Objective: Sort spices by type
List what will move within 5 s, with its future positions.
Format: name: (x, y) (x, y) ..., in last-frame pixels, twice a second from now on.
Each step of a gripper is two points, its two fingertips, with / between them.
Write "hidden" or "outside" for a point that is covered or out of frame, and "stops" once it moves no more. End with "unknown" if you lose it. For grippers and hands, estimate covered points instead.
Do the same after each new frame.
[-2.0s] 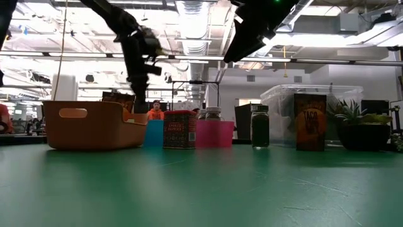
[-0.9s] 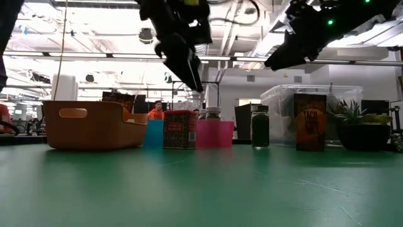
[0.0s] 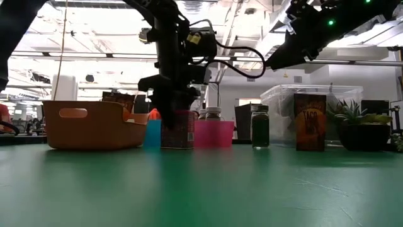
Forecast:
red smoked paprika tin: (178, 130) (173, 86) (150, 79) (136, 102) (130, 104) (129, 106) (128, 108) hidden hidden hidden hidden
robot's left gripper: (183, 128)/(170, 129) (178, 86)/(170, 84) (146, 79)/(146, 80) (136, 104)/(137, 104) (129, 102)/(129, 103) (122, 123)/(122, 125) (125, 123)/(125, 126) (131, 118)/(134, 120) (142, 104)/(145, 105) (177, 89)/(178, 87) (213, 91)/(214, 90)
robot's right gripper: (265, 65)/(271, 68) (265, 65)/(271, 68) (262, 60)/(268, 65) (263, 59)/(268, 64) (263, 56)/(268, 61) (263, 55)/(268, 61) (263, 55)/(268, 61) (263, 55)/(268, 61) (263, 55)/(268, 61) (263, 59)/(268, 64) (273, 70)/(279, 75)

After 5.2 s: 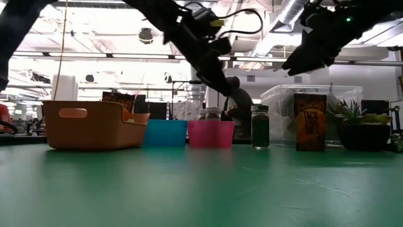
robot's left gripper: (229, 95)/(231, 93) (257, 93)/(262, 92) (258, 90)/(267, 87) (255, 102)/(263, 102) (246, 76)/(254, 75) (203, 72)/(206, 69) (154, 86)/(149, 75) (94, 9)/outside outside (230, 77)/(234, 70) (248, 96)/(254, 91)
robot's right gripper: (282, 68)/(288, 74) (285, 66)/(291, 73) (282, 63)/(289, 69) (279, 57)/(286, 63) (279, 56)/(286, 63) (279, 55)/(286, 62) (277, 49)/(283, 57) (274, 46)/(281, 54) (273, 49)/(281, 56) (278, 47)/(284, 55) (283, 44)/(289, 53)

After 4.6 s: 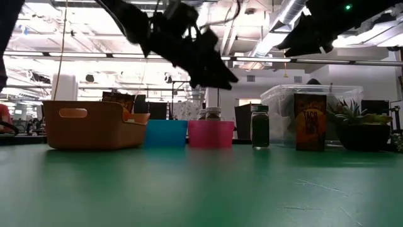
glass jar of green herbs: (260, 127) (260, 127) (261, 127) (261, 127) (258, 124) (220, 97) (185, 91) (170, 110) (166, 118) (171, 119) (169, 123)
robot's left gripper: (232, 86)/(237, 81) (252, 96)/(260, 91) (261, 115)/(270, 113) (264, 110)/(273, 108) (262, 107)/(267, 103) (231, 53)/(234, 49) (187, 81)/(193, 80) (171, 101)/(179, 100) (168, 106)/(176, 106) (176, 103)/(181, 104) (175, 109)/(180, 110)
robot's right gripper: (278, 48)/(284, 55) (282, 45)/(289, 54) (282, 45)/(289, 54) (282, 45)/(289, 53) (282, 45)/(289, 53) (282, 45)/(289, 53) (283, 40)/(288, 50) (282, 39)/(288, 48) (282, 38)/(287, 47) (281, 35)/(287, 46) (283, 33)/(287, 44)

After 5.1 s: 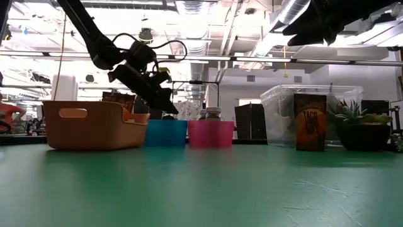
orange taco mix packet: (310, 122) (310, 122) (310, 122) (310, 122) (310, 122) (310, 122) (310, 122) (295, 116) (259, 102) (213, 88) (193, 78)
robot's left gripper: (173, 112)/(178, 113) (172, 111)/(179, 113) (183, 75)/(187, 76) (181, 76)/(177, 74) (161, 57)/(163, 56) (146, 54)/(149, 54) (145, 56)/(149, 55) (149, 60)/(149, 54) (169, 72)/(170, 66) (192, 53)/(193, 45) (194, 49)/(194, 40)
robot's right gripper: (283, 33)/(287, 43) (283, 33)/(287, 43) (283, 41)/(288, 49) (294, 75)/(295, 75) (311, 96)/(308, 93) (315, 98)/(312, 95) (319, 103)/(315, 101) (309, 100)/(309, 100) (270, 78)/(270, 78) (223, 68)/(223, 68) (207, 55)/(207, 55)

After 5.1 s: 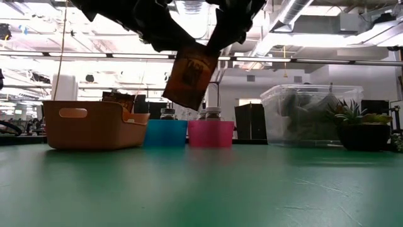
orange taco mix packet: (191, 76) (186, 70) (164, 63) (135, 86) (112, 105) (113, 112) (113, 115) stops
robot's left gripper: (194, 48)/(194, 41) (193, 47)/(193, 47) (169, 41)/(169, 41) (124, 60)/(124, 60) (112, 88)/(112, 88) (106, 101)/(106, 101) (106, 100)/(106, 100) (111, 68)/(110, 66) (111, 55)/(111, 51) stops
robot's right gripper: (205, 54)/(205, 54) (201, 49)/(201, 50) (211, 44)/(214, 51) (207, 38)/(211, 46) (216, 39)/(218, 48) (216, 39)/(219, 48) (226, 44)/(228, 52) (311, 64)/(305, 70) (401, 52)/(385, 60) outside outside

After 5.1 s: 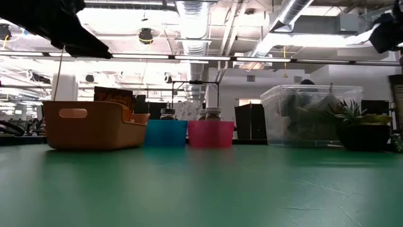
brown seasoning packet with white label: (402, 106) (327, 95) (216, 76) (183, 63) (162, 56) (151, 56) (128, 70) (108, 103) (100, 115) (95, 118) (96, 117)
robot's left gripper: (111, 56)/(108, 50) (123, 64)/(118, 57) (155, 50)/(150, 40) (170, 47)/(169, 38) (172, 36)/(171, 32) (166, 40)/(166, 40) (131, 44)/(131, 44) (113, 87)/(113, 87) (110, 98)/(108, 96) (117, 78)/(113, 73) (120, 57)/(115, 53)
robot's right gripper: outside (357, 80)/(357, 80) (241, 72)/(241, 72) (195, 60)/(195, 60) (184, 51)/(184, 51) (184, 50)/(184, 54) (209, 57)/(209, 63) (228, 37)/(226, 47) (256, 12)/(252, 25) (314, 1)/(304, 21) outside

